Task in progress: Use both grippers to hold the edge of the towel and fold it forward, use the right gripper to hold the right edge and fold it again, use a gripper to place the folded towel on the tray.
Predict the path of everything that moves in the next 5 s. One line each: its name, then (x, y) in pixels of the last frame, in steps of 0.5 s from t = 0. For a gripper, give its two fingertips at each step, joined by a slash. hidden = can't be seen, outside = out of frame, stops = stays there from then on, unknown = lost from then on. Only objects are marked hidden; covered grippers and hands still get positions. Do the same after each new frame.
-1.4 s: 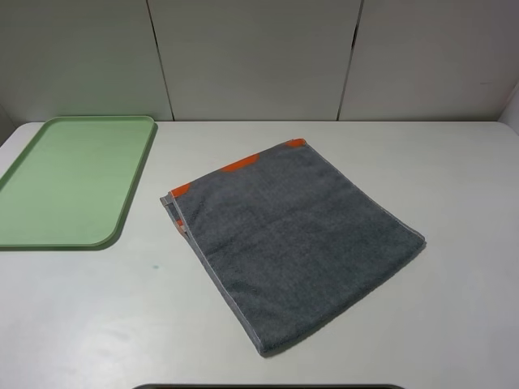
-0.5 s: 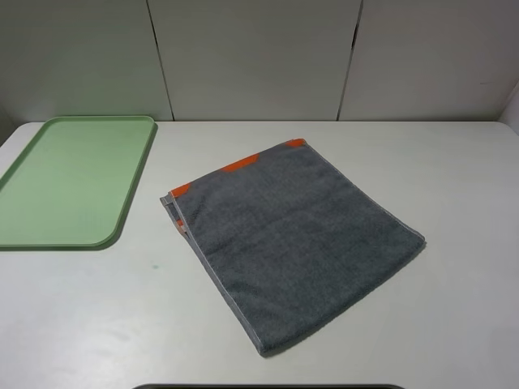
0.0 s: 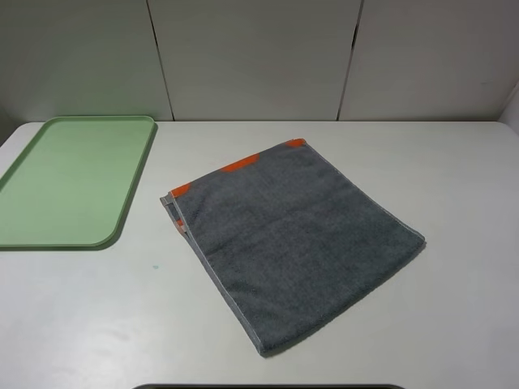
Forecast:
left gripper: outside outside outside outside outside outside (0, 154)/(20, 192) (36, 184)/(69, 232) (113, 228)/(144, 292) (153, 278)/(187, 342) (201, 295)/(235, 356)
right gripper: outside outside outside outside outside outside (440, 166)/(516, 198) (407, 173)/(491, 204) (388, 189)/(466, 219) (386, 208)/(460, 240) (381, 224)/(452, 259)

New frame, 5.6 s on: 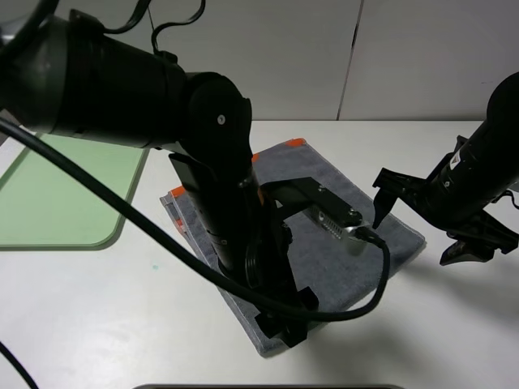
left gripper: (253, 271)/(292, 331) (260, 281)/(301, 343) (261, 294)/(305, 358) (266, 288)/(310, 350) (269, 286)/(316, 346) (263, 299)/(306, 355) (260, 303)/(301, 359) (261, 304)/(300, 358) (270, 314)/(295, 349) (277, 323)/(290, 341) (279, 325)/(288, 337)
right gripper: (374, 228)/(441, 263) (371, 239)/(437, 272) (367, 255)/(434, 287) (367, 274)/(431, 309) (365, 269)/(427, 305) (362, 264)/(422, 301) (360, 265)/(422, 300) (360, 268)/(421, 304) (360, 270)/(421, 305) (362, 272)/(420, 305) (374, 281)/(412, 300)

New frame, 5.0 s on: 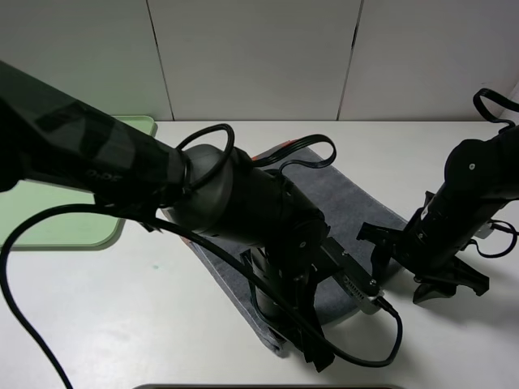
grey towel with orange trim: (290, 241) (290, 241) (290, 241) (290, 240) (290, 236) (289, 231) (287, 224) (284, 219) (281, 215) (280, 211) (279, 208)
left gripper: (279, 325)/(288, 337) (280, 327)/(286, 335) (280, 327)/(286, 335) (280, 323)/(287, 332) (280, 318)/(287, 326) (278, 312)/(285, 320) (277, 300)/(284, 308) (267, 290)/(274, 298) (257, 280)/(264, 288) (246, 266)/(254, 274) (233, 244)/(241, 252)
right gripper: (374, 281)/(414, 301) (380, 282)/(388, 287) (380, 282)/(387, 286) (381, 281)/(387, 285) (382, 270)/(389, 274) (378, 246)/(385, 250) (370, 218)/(376, 222) (358, 202)/(364, 206) (346, 187)/(353, 191) (337, 173)/(343, 177) (330, 164)/(336, 168)

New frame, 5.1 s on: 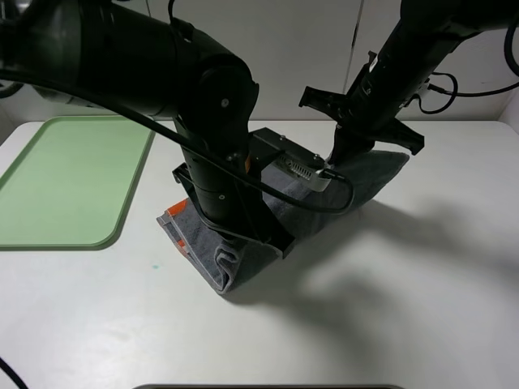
grey towel with orange trim: (279, 207) (277, 202) (271, 200) (260, 196) (252, 195) (242, 194) (237, 192) (232, 190) (227, 188) (223, 186) (223, 181)
left gripper: (230, 239)/(238, 246) (228, 231)/(236, 238) (209, 215)/(217, 222) (192, 201)/(200, 206) (184, 201)/(192, 207) (169, 194)/(177, 199) (158, 186)/(166, 192) (152, 181)/(161, 186) (147, 173)/(155, 178) (142, 164)/(150, 169) (143, 159)/(151, 164)
right gripper: (328, 162)/(335, 166) (320, 150)/(326, 154) (305, 145)/(311, 148) (287, 134)/(293, 137) (267, 131)/(274, 134) (259, 135)/(266, 137) (253, 135)/(259, 137) (248, 137)/(255, 138) (245, 139)/(251, 141) (243, 137)/(250, 139) (244, 134)/(250, 135)

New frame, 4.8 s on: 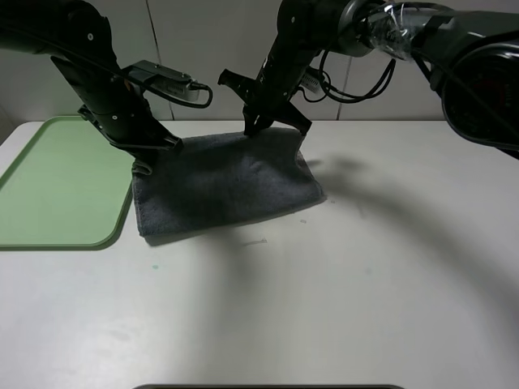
grey towel with orange trim: (224, 182) (221, 179) (219, 182) (218, 190) stops
left gripper: (144, 160)/(152, 165) (139, 157)/(147, 162) (125, 156)/(148, 166) (103, 156)/(152, 176) (75, 132)/(139, 151) (17, 74)/(100, 92) (3, 102)/(28, 117) outside outside outside outside
right gripper: (245, 135)/(251, 136) (242, 132)/(248, 133) (236, 124)/(256, 132) (229, 113)/(273, 133) (237, 120)/(290, 129) (252, 137)/(306, 130) (254, 141)/(307, 132) (252, 141)/(305, 134) (246, 144)/(299, 135) (243, 147)/(296, 136) (243, 151)/(295, 140)

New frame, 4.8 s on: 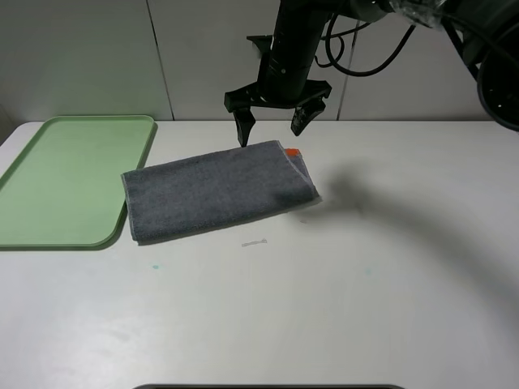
grey towel with orange trim: (218, 191) (218, 191) (218, 191) (218, 191) (218, 191) (232, 187) (251, 182) (281, 173) (295, 170) (307, 169) (329, 167)
right gripper: (243, 147)/(296, 135) (241, 159)/(292, 149) (239, 164)/(289, 153) (247, 164)/(296, 150) (259, 177)/(304, 159) (278, 178)/(322, 164) (299, 173)/(343, 165) (327, 167)/(369, 162) (348, 165)/(359, 164) (360, 166)/(365, 165) (380, 148)/(384, 147)

